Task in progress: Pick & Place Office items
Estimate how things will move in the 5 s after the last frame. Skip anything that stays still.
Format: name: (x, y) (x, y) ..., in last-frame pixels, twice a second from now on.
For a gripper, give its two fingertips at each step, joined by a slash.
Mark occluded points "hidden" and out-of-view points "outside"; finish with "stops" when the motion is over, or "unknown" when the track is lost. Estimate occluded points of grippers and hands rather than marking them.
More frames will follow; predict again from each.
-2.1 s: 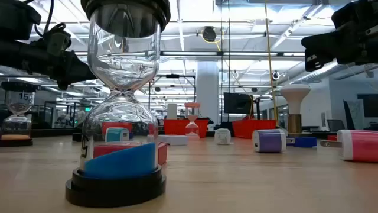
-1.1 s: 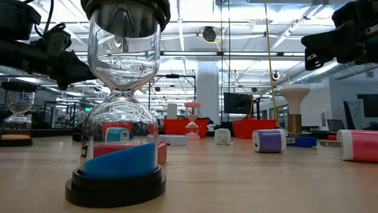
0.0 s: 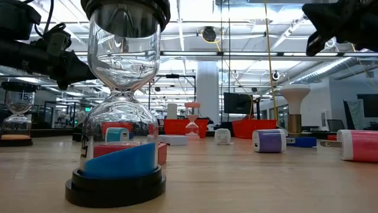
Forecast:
robot's right gripper: (303, 18)/(303, 18) (283, 19)/(283, 19) (253, 24)/(253, 24) (223, 47)/(223, 47) (221, 52)/(221, 52) (191, 65)/(191, 65) (182, 74)/(182, 74) (202, 89)/(202, 89) (195, 83)/(204, 87) (189, 93)/(201, 98) (184, 101)/(196, 105)

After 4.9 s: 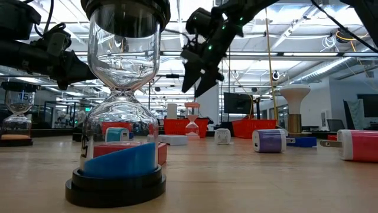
small pink hourglass: (192, 121) (193, 121) (194, 121) (203, 104) (234, 102) (248, 113) (252, 119) (254, 120) stops
robot's left gripper: (103, 75)/(103, 74) (103, 75)/(103, 74) (103, 75)/(103, 75) (103, 75)/(103, 74) (103, 75)/(103, 74) (103, 75)/(103, 74) (103, 75)/(103, 75) (103, 76)/(103, 74) (103, 76)/(103, 75) (103, 75)/(103, 75) (105, 54)/(105, 53)
robot's right gripper: (183, 96)/(195, 100) (186, 109)/(197, 110) (189, 109)/(195, 110) (195, 90)/(202, 92) (233, 93)/(240, 92) (243, 107)/(250, 105) (247, 112)/(253, 110) (248, 112)/(256, 108) (241, 88)/(245, 87) (238, 87)/(238, 87) (232, 84)/(232, 84)

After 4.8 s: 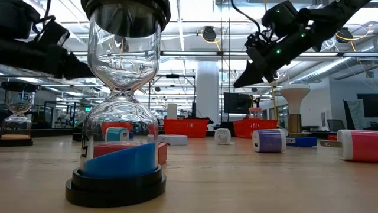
black power adapter: (81, 137) (81, 137) (81, 137) (81, 137) (81, 137) (81, 137) (81, 137) hidden hidden hidden (179, 117)
robot's left gripper: (104, 71)/(104, 71) (105, 42)/(105, 40) (121, 61)/(122, 60) (115, 87)/(117, 86) (96, 121)/(109, 119) (92, 135)/(105, 134) (86, 137)/(102, 136) (90, 139)/(97, 139) (154, 115)/(159, 114) (185, 101)/(192, 98) (178, 118)/(185, 117)
robot's right gripper: (233, 85)/(233, 85) (233, 79)/(233, 79) (232, 74)/(232, 74) (233, 78)/(233, 79) (233, 79)/(233, 79) (234, 80)/(234, 80) stops

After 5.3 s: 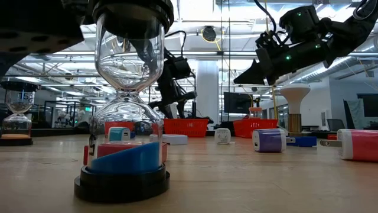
robot's left gripper: (177, 125)/(184, 123) (175, 126)/(184, 124) (174, 127)/(184, 124) (172, 114)/(183, 111) (194, 87)/(196, 86) (188, 78)/(188, 77) (186, 73)/(186, 72) stops
robot's right gripper: (233, 81)/(233, 81) (233, 81)/(233, 81) (233, 81)/(233, 81) (233, 80)/(233, 80) (232, 78)/(232, 78) (234, 83)/(234, 83) (308, 106)/(307, 107) outside outside outside outside

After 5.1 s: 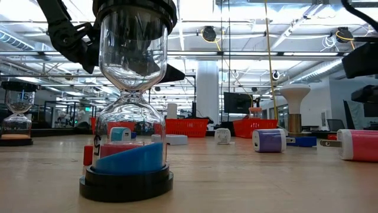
small black charger: hidden (313, 113) (222, 103) (185, 111) (174, 102) (173, 101) (170, 95) (162, 78) (146, 63) (139, 57) (152, 82)
robot's left gripper: (185, 76)/(185, 76) (172, 81)/(173, 81) (158, 91)/(159, 90) (153, 101)/(154, 98) (162, 97)/(168, 88) (166, 98)/(171, 93) (167, 97)/(170, 95) (163, 72)/(162, 63) (159, 61)/(157, 50) (159, 49)/(156, 36) (158, 70)/(154, 48)
robot's right gripper: outside (337, 104)/(329, 107) (215, 116)/(214, 115) (188, 114)/(188, 114) (178, 108)/(179, 108) (174, 104)/(174, 105) (172, 101)/(173, 102) (178, 79)/(177, 74) (162, 54)/(162, 46) (158, 40)/(158, 35) (163, 53)/(163, 51)

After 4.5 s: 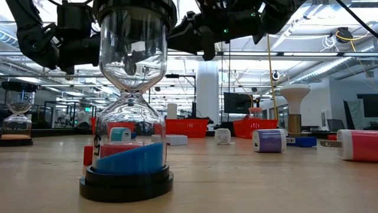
small black charger: (139, 57) (152, 82) (166, 107) (174, 123) (175, 126) (174, 129) stops
robot's left gripper: (159, 49)/(156, 36) (158, 70)/(154, 48) (140, 87)/(142, 82) (131, 93)/(131, 92) (131, 92)/(131, 92) (132, 92)/(132, 91) (136, 84)/(136, 84) (150, 89)/(151, 87) (170, 106)/(175, 101) (175, 123)/(177, 123) (175, 132)/(177, 133)
robot's right gripper: (158, 40)/(158, 35) (163, 53)/(163, 51) (169, 100)/(170, 100) (168, 120)/(169, 118) (171, 123)/(172, 122) (167, 122)/(170, 120) (185, 90)/(186, 90) (215, 88)/(215, 88) (225, 93)/(225, 93) stops

